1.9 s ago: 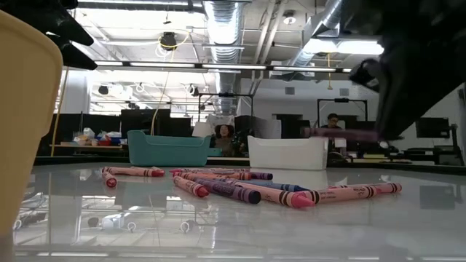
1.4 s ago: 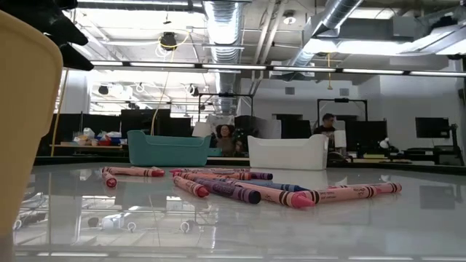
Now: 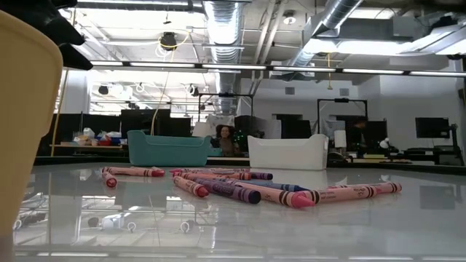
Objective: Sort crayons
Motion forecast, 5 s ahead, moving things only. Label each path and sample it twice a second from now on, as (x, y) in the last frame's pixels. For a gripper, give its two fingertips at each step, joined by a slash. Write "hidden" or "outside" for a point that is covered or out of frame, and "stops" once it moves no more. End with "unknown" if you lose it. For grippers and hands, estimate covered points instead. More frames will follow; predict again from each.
purple crayon: (248, 175) (248, 175) (248, 175) (248, 175) (249, 175) (250, 175) (261, 170) hidden hidden hidden hidden
robot's left gripper: (94, 63)/(87, 40) (93, 62)/(87, 37) (103, 56)/(95, 28) (110, 60)/(104, 35) (112, 61)/(106, 38) (112, 61)/(106, 38) (111, 61)/(105, 37) stops
robot's right gripper: outside (299, 61)/(298, 67) (303, 123)/(304, 125) (269, 159)/(275, 158) (260, 173)/(267, 169) (266, 199)/(269, 196) (269, 181)/(269, 181) (359, 79)/(359, 80) outside outside outside

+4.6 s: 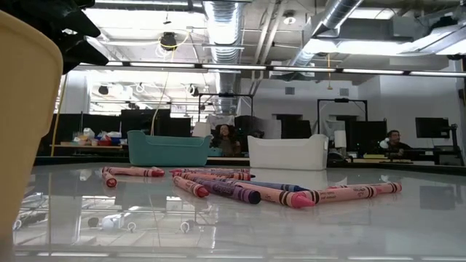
robot's left gripper: (110, 60)/(104, 35) (109, 60)/(102, 34) (109, 60)/(101, 34) (109, 61)/(102, 36) (110, 61)/(103, 37) (110, 61)/(103, 37) (110, 61)/(103, 37) (110, 61)/(102, 37) (108, 60)/(99, 36) (110, 56)/(100, 32) (115, 43)/(101, 17)
robot's right gripper: outside outside (398, 65)/(387, 79) (395, 151)/(376, 153) (382, 157)/(365, 156) (382, 157)/(365, 156) (384, 158)/(367, 156) (385, 158)/(367, 157) (377, 157)/(360, 156) (373, 157)/(358, 156) (383, 160)/(367, 159)

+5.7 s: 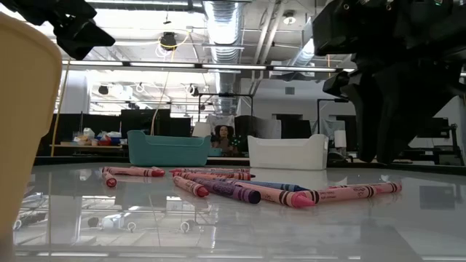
pink crayon: (360, 189) (360, 189) (360, 189) (360, 189) (360, 189) (360, 189) (360, 189) (353, 188) (303, 115) (246, 58) (208, 36)
robot's left gripper: (116, 41)/(101, 16) (117, 37)/(102, 11) (124, 30)/(112, 4) (129, 19)/outside (130, 21)/outside (129, 35)/(125, 11) (127, 40)/(123, 17) (126, 16)/outside outside (101, 16)/outside (104, 19)/outside
robot's right gripper: (383, 160)/(366, 159) (384, 160)/(367, 159) (383, 161)/(368, 161) (370, 140)/(355, 142) (399, 146)/(381, 146) (387, 161)/(369, 160) (414, 220)/(390, 213) (388, 211)/(387, 210) (317, 118)/(317, 118) (264, 68)/(264, 68) (246, 34)/(246, 34)

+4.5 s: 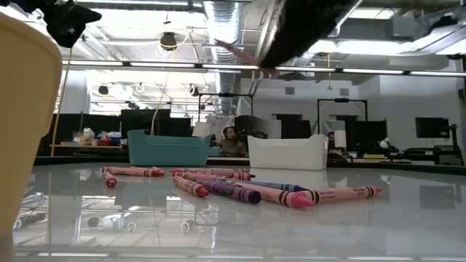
pink crayon: (246, 58) (208, 36) (170, 14) hidden hidden hidden hidden hidden hidden hidden hidden
red crayon with pink wrapper: (338, 194) (338, 194) (338, 194) (338, 194) (338, 194) (338, 194) (338, 194) (338, 194) (335, 187) (322, 159) hidden
robot's left gripper: (101, 16)/outside (104, 19)/outside (102, 26)/(90, 0) (99, 36)/(89, 10) (99, 36)/(90, 10) (99, 36)/(90, 10) (99, 36)/(90, 11) (101, 36)/(91, 12) (96, 22)/outside (89, 35)/(65, 8) (86, 42)/(60, 15)
robot's right gripper: (264, 68)/(264, 68) (246, 34)/(246, 34) outside outside outside outside/(23, 39) (302, 105)/(286, 110) (356, 178)/(331, 174) (362, 198)/(348, 195) (320, 126)/(319, 126) outside

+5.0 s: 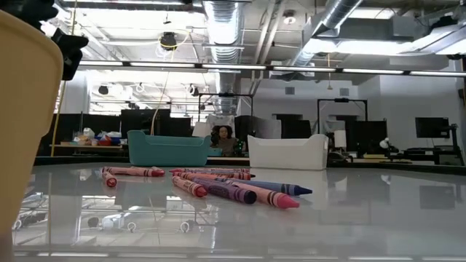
robot's left gripper: (86, 42)/(60, 15) (85, 47)/(59, 21) (84, 51)/(59, 25) (83, 57)/(58, 32) (89, 61)/(68, 39) (89, 64)/(67, 42) (92, 72)/(73, 54) stops
robot's right gripper: outside outside outside (89, 51)/(96, 60) (100, 104)/(106, 108) (110, 111)/(117, 113) (129, 131)/(135, 132) (145, 139)/(150, 138) (159, 143)/(164, 142) (157, 141)/(163, 140) (154, 157)/(160, 155)

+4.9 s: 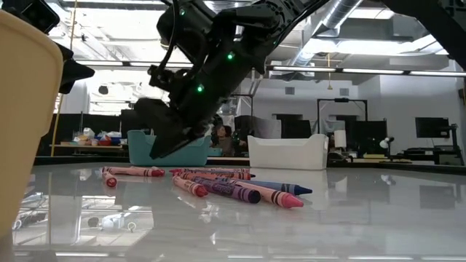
red crayon with pink wrapper: (204, 172) (197, 171) (164, 121) (113, 38) hidden hidden hidden hidden hidden hidden hidden
robot's left gripper: (93, 72)/(75, 56) (93, 73)/(75, 57) (93, 73)/(75, 56) (92, 74)/(75, 56) (90, 75)/(73, 54) (91, 75)/(74, 55) (90, 76)/(73, 55) (87, 78)/(69, 58) stops
robot's right gripper: (154, 156)/(159, 154) (153, 173)/(159, 172) (159, 174)/(160, 173) (113, 69)/(113, 69) outside outside outside (216, 98)/(216, 98) (229, 153)/(228, 151) (233, 170)/(231, 168) (236, 171)/(236, 171)

